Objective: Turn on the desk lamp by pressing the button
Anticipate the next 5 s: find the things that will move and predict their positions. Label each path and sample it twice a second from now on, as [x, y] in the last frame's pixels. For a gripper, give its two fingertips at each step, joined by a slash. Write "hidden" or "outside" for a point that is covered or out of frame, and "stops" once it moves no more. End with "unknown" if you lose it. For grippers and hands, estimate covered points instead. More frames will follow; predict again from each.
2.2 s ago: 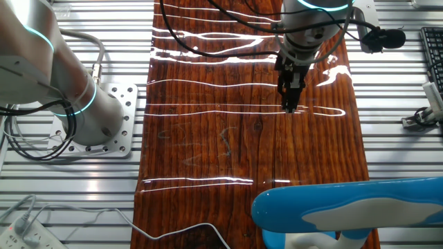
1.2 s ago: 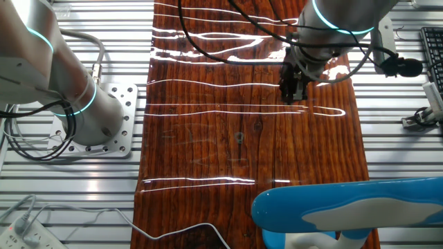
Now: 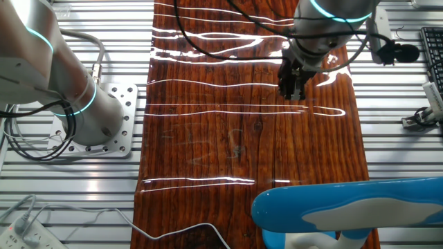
robot gripper: [288, 100]/[293, 100] [283, 105]/[289, 105] [275, 112]/[281, 112] [268, 120]/[273, 120] [264, 129]/[270, 129] [264, 136]/[269, 136] [264, 141]/[269, 140] stops

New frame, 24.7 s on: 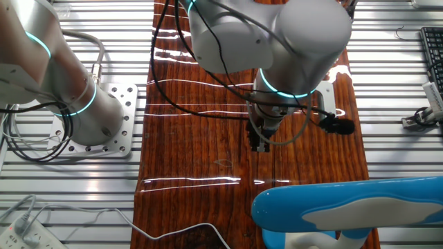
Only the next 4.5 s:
robot gripper: [254, 151]/[260, 151] [257, 163]/[262, 162] [262, 181]/[268, 180] [265, 191]/[271, 190] [267, 196]/[273, 195] [269, 201]/[274, 199] [268, 197]/[273, 196] [267, 190]/[272, 190] [269, 189]/[275, 188] [273, 189]/[279, 189]

